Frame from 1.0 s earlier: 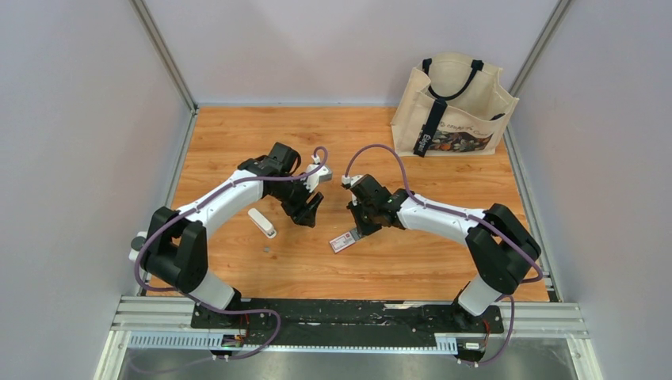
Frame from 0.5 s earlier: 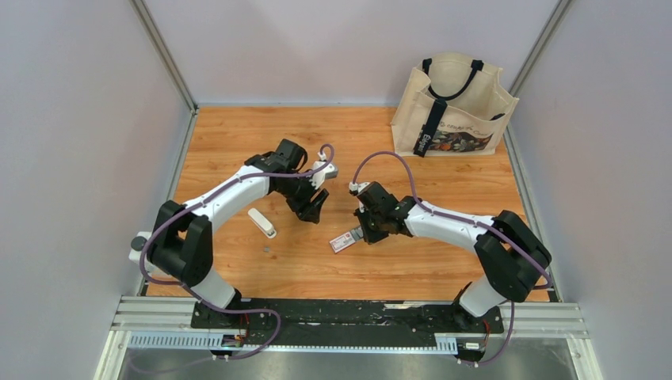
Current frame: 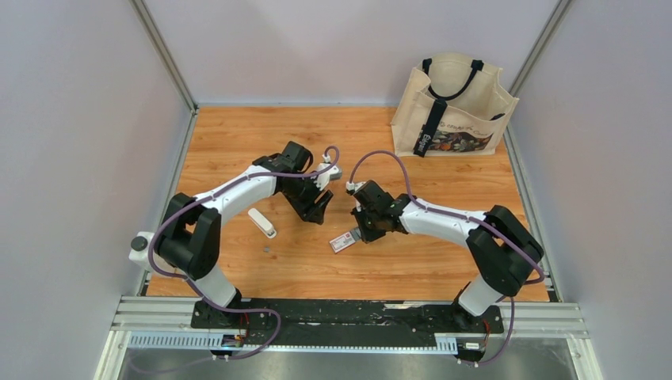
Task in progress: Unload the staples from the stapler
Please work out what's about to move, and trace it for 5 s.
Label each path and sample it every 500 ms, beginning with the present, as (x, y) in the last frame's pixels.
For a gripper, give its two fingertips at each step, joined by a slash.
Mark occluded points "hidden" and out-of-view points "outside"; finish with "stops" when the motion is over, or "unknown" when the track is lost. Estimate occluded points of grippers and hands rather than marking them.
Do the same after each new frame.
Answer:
robot's left gripper: (315, 211)/(323, 222) (309, 211)/(318, 222) (309, 218)/(317, 231) (314, 234)/(317, 250) (324, 233)/(325, 248) (329, 231)/(330, 246) (329, 233)/(328, 248) (334, 232)/(333, 247) stops
robot's right gripper: (363, 238)/(363, 238) (361, 234)/(361, 234) (365, 222)/(369, 221) (368, 223)/(370, 223) (367, 226)/(369, 226) (367, 226)/(368, 226) (367, 227)/(368, 227) (367, 230)/(367, 230) (365, 232)/(365, 232) (362, 233)/(362, 233) (359, 235)/(359, 235)

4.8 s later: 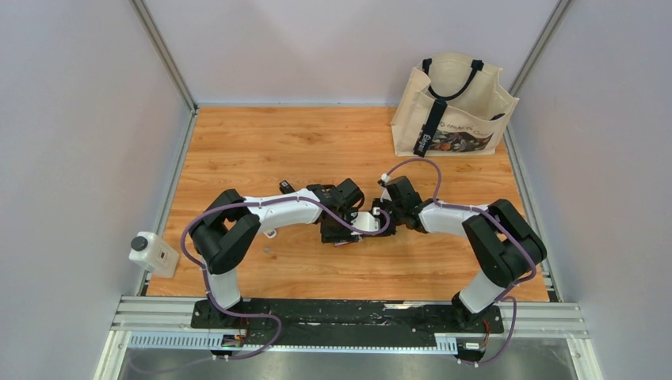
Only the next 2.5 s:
robot's left gripper: (335, 228)/(334, 242) (334, 227)/(334, 241) (336, 225)/(335, 239) (333, 223)/(333, 237) (304, 172)/(313, 194) (261, 186)/(278, 204)
robot's right gripper: (360, 234)/(360, 234) (356, 236)/(357, 236) (358, 237)/(361, 238) (364, 232)/(370, 235) (367, 216)/(389, 221) (367, 196)/(390, 199)

